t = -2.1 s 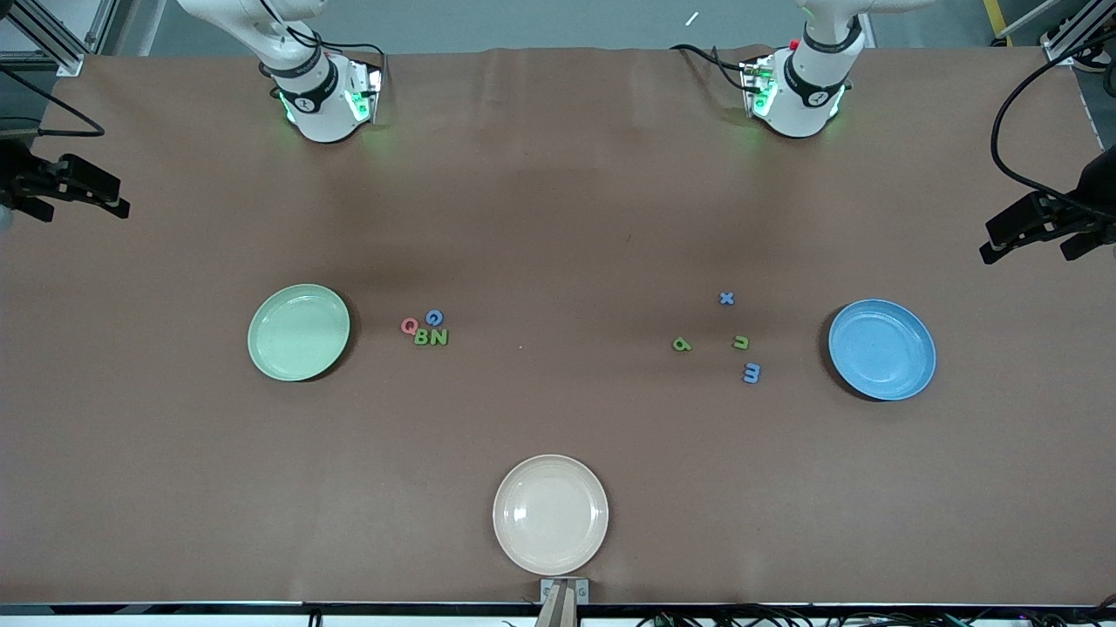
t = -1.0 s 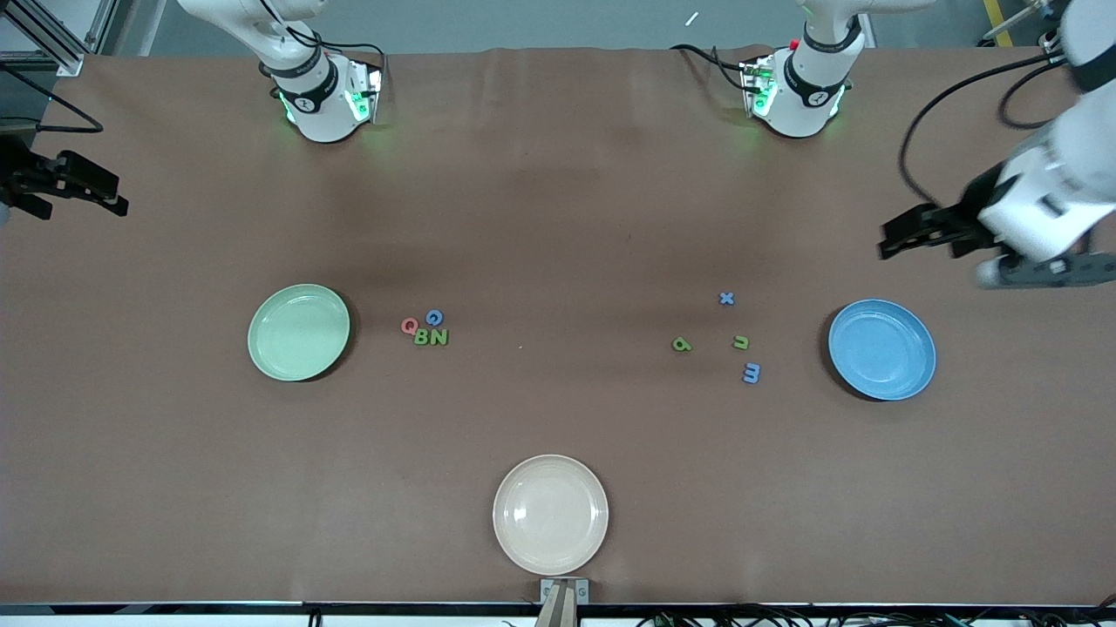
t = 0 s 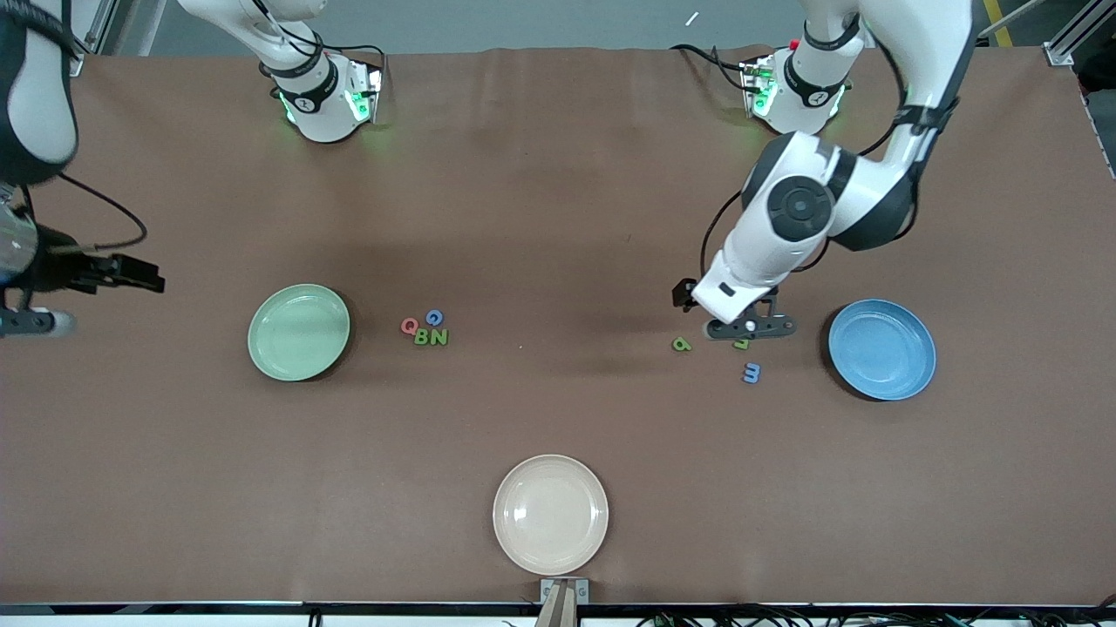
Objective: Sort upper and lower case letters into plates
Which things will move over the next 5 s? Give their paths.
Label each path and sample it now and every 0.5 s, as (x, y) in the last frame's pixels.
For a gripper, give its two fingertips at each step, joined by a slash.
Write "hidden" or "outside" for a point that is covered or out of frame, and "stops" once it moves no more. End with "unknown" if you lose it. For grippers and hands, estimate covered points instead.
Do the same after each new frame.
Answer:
robot's left gripper: (686, 307)/(737, 305) (666, 324)/(713, 327) (660, 336)/(704, 340) (660, 343)/(701, 347) (666, 346)/(693, 349) (670, 349)/(688, 350) (679, 351)/(697, 352) (754, 349)/(774, 348) (834, 336)/(855, 336) (872, 339)/(892, 341) (859, 336)/(878, 338)
robot's right gripper: (100, 288)/(161, 286) (169, 314)/(223, 323) (292, 331)/(337, 347) (338, 322)/(377, 340) (358, 327)/(396, 347) (378, 326)/(414, 345) (387, 322)/(423, 342) stops

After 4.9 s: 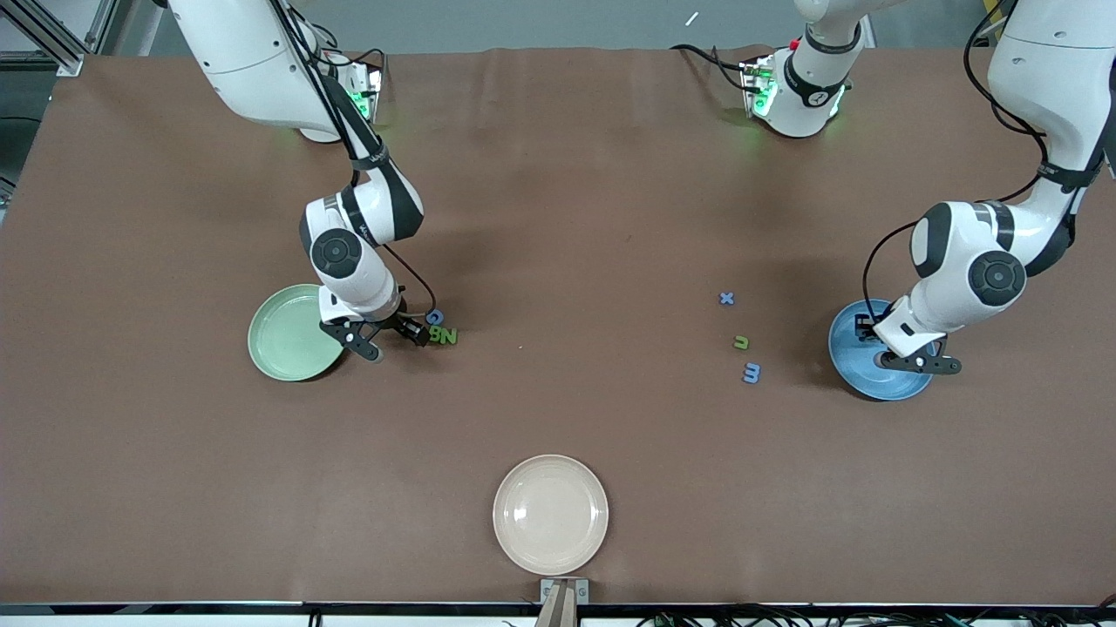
robot's left gripper: (862, 337)/(880, 339) (862, 328)/(881, 330) (859, 329)/(888, 332) (826, 343)/(874, 349) (753, 352)/(800, 358) (726, 360)/(769, 364) (733, 370)/(769, 374) (741, 375)/(759, 377) (751, 375)/(764, 376) (820, 370)/(835, 370) (878, 354)/(893, 355)
robot's right gripper: (390, 323)/(420, 341) (394, 322)/(419, 337) (399, 324)/(415, 334) (378, 321)/(396, 330) (301, 330)/(302, 330) (324, 326)/(329, 328) (361, 321)/(394, 335) (369, 322)/(403, 336) (380, 324)/(397, 331) (380, 323)/(395, 329) (339, 324)/(355, 330)

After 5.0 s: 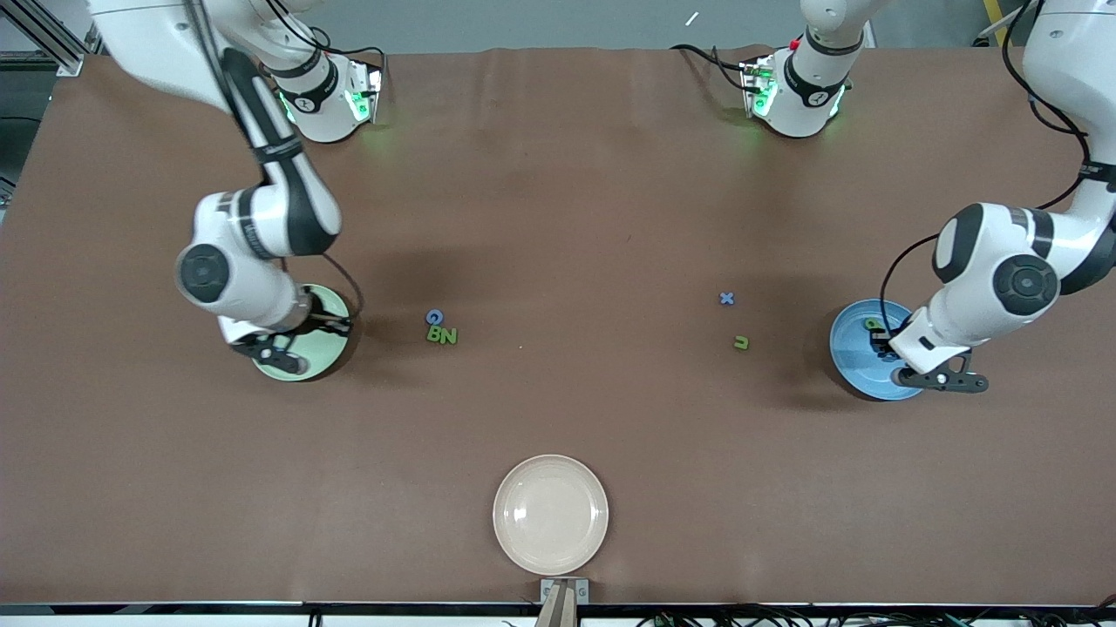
robot's left gripper: (881, 353)/(896, 355) (892, 354)/(906, 357) (889, 354)/(903, 357) (890, 353)/(903, 356) (878, 354)/(916, 362) (830, 344)/(881, 353) (753, 338)/(801, 344) (720, 332)/(765, 338) (726, 336)/(758, 341) (731, 340)/(753, 344) (737, 342)/(749, 344)
robot's right gripper: (331, 325)/(347, 331) (289, 320)/(305, 324) (290, 317)/(312, 323) (306, 310)/(348, 321) (393, 307)/(438, 310) (413, 313)/(455, 314) (422, 312)/(460, 313) (424, 315)/(459, 315) (428, 318)/(455, 318) (429, 320)/(445, 320) (381, 320)/(397, 321)

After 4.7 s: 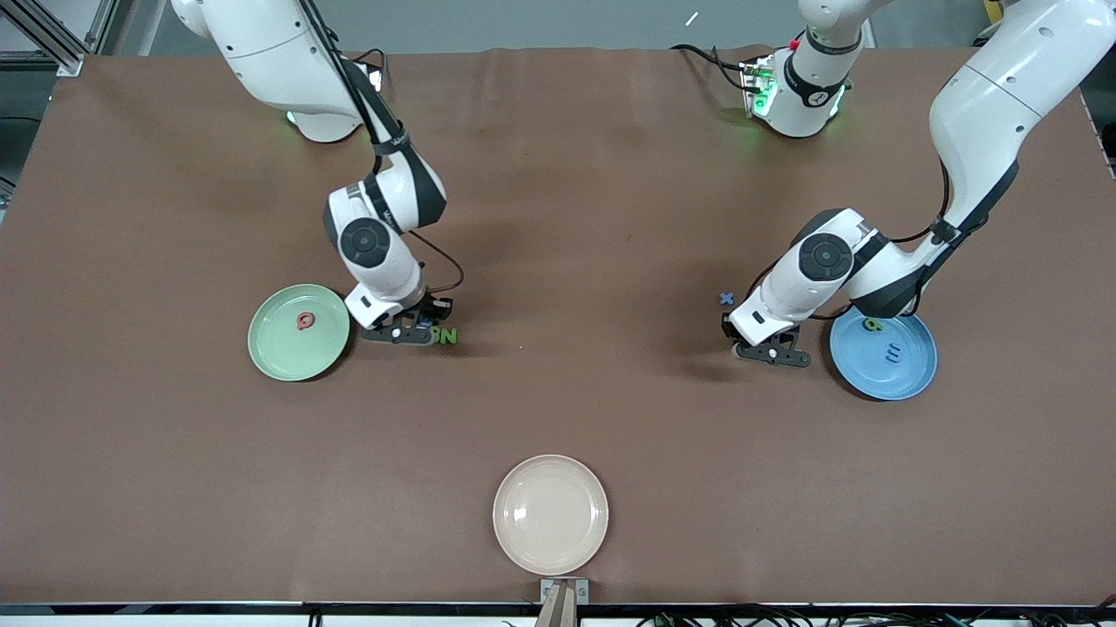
robot's left gripper: (735, 341)/(751, 344) (738, 344)/(751, 346) (782, 360)/(796, 361) (851, 357)/(865, 359) (852, 348)/(865, 350) (850, 345)/(863, 347) (847, 345)/(867, 349) (817, 339)/(865, 348) (742, 319)/(789, 318) (693, 311)/(737, 306) (704, 304)/(743, 300)
robot's right gripper: (421, 319)/(437, 320) (345, 321)/(362, 321) (300, 323)/(316, 323) (309, 322)/(324, 321) (318, 321)/(333, 320) (311, 320)/(340, 318) (319, 313)/(364, 313) (371, 312)/(415, 322) (413, 306)/(445, 334) (420, 312)/(443, 347) (438, 304)/(451, 344)

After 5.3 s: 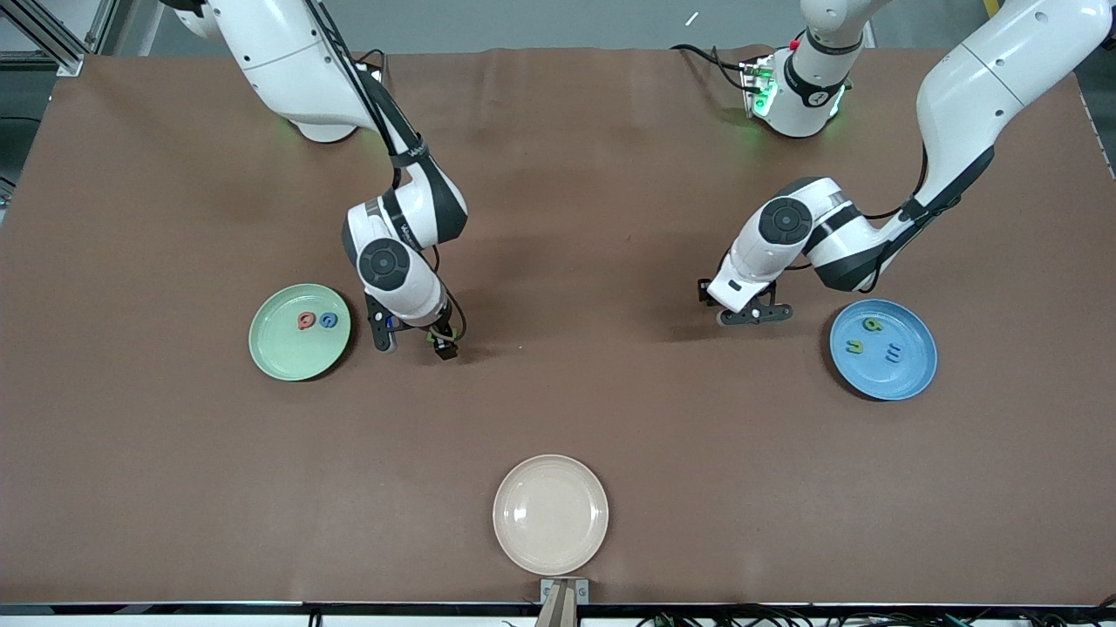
green letter N: hidden (448, 336) hidden hidden hidden (282, 344) (268, 342) (277, 343) (286, 343) hidden hidden
robot's left gripper: (709, 301)/(739, 298) (714, 301)/(729, 300) (722, 308)/(735, 306) (761, 335)/(775, 333) (833, 360)/(848, 359) (870, 363)/(885, 364) (871, 368)/(885, 369) (868, 370)/(882, 371) (871, 370)/(884, 371) (860, 377)/(904, 380) (866, 381)/(915, 384)
robot's right gripper: (443, 308)/(454, 347) (442, 317)/(451, 354) (448, 333)/(453, 354) (444, 332)/(448, 348) (379, 330)/(388, 345) (277, 331)/(289, 343) (261, 338)/(274, 348) (270, 341)/(283, 350) (278, 341)/(292, 350) (265, 319)/(307, 342) (370, 318)/(416, 332)

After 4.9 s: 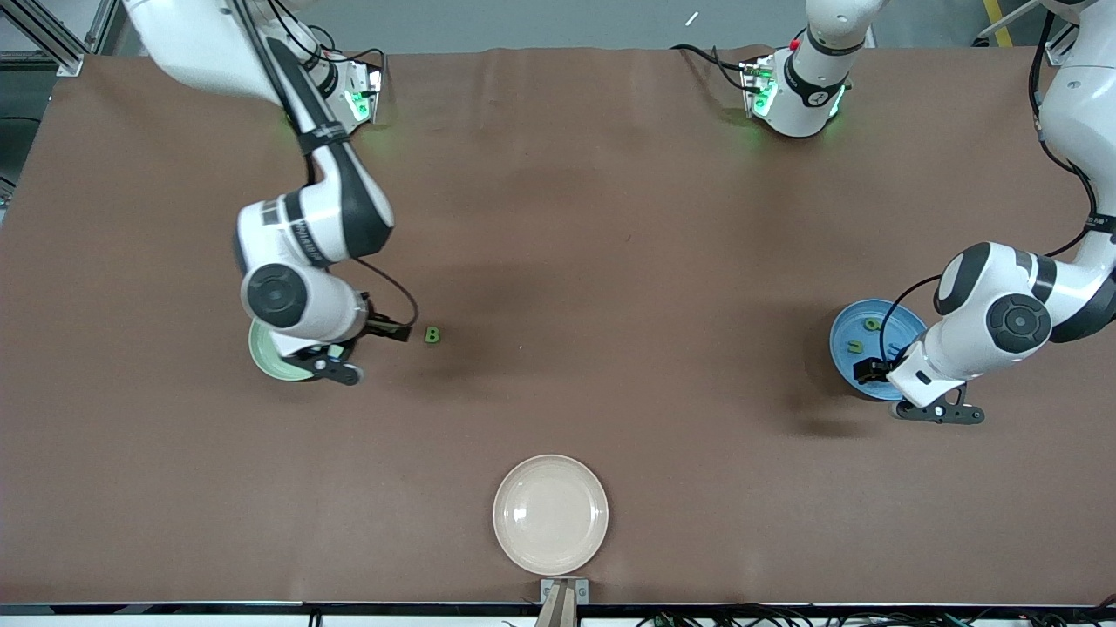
green letter B: (432, 334) hidden hidden hidden (431, 334) hidden hidden hidden (306, 357) stops
robot's left gripper: (863, 380)/(913, 384) (851, 381)/(899, 385) (825, 370)/(873, 374) (828, 358)/(881, 360) (886, 319)/(946, 319) (952, 290)/(1020, 292) (981, 275)/(1056, 277) (978, 237)/(1053, 239) (975, 236)/(1049, 239) (973, 214)/(1047, 217) (965, 210)/(1038, 214)
robot's right gripper: (355, 315)/(402, 331) (400, 338)/(445, 341) (401, 342)/(444, 343) (407, 338)/(448, 338) (423, 336)/(447, 335) (424, 333)/(436, 333) (362, 325)/(375, 324) (286, 344)/(299, 342) (300, 356)/(313, 353) (283, 352)/(319, 345) (249, 334)/(298, 332)

